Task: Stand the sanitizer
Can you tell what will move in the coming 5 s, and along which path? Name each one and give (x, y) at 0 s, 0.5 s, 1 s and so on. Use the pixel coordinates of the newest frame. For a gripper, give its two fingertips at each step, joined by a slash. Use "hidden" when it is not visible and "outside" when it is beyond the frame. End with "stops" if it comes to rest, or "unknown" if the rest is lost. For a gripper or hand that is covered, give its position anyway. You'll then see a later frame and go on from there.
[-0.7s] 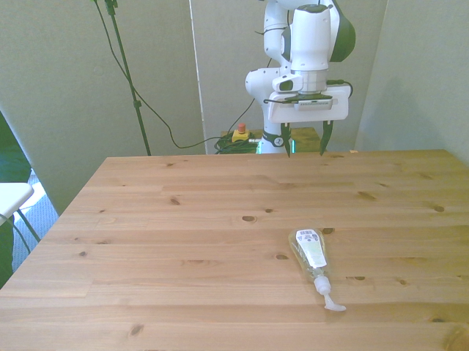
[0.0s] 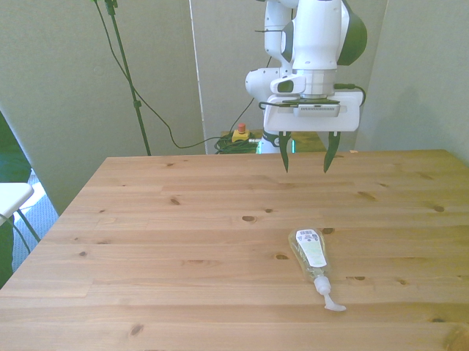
clear sanitizer pump bottle: (314, 262) (314, 262) (314, 262) (314, 262) (313, 262) (311, 262) (312, 259) (317, 255) (323, 260) (326, 265) (324, 266)
robot gripper with dark fingers: (287, 173)/(325, 173) (292, 215)/(333, 217) (296, 258)/(341, 261) (300, 301)/(350, 306) (301, 303)/(341, 307) (301, 303)/(322, 305) (304, 299)/(319, 301) (310, 278)/(325, 279) (316, 266)/(332, 269) (320, 258)/(336, 262) (320, 252)/(336, 255)

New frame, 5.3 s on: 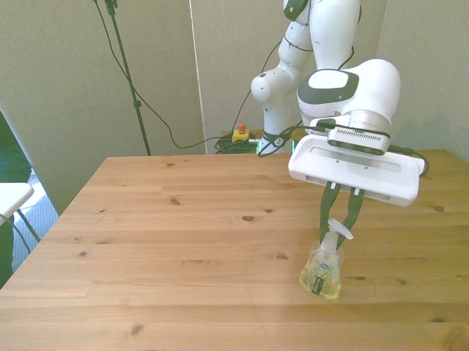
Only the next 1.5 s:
robot gripper with dark fingers: (320, 249)/(336, 252) (313, 240)/(342, 247) (306, 231)/(348, 241) (300, 224)/(353, 236)

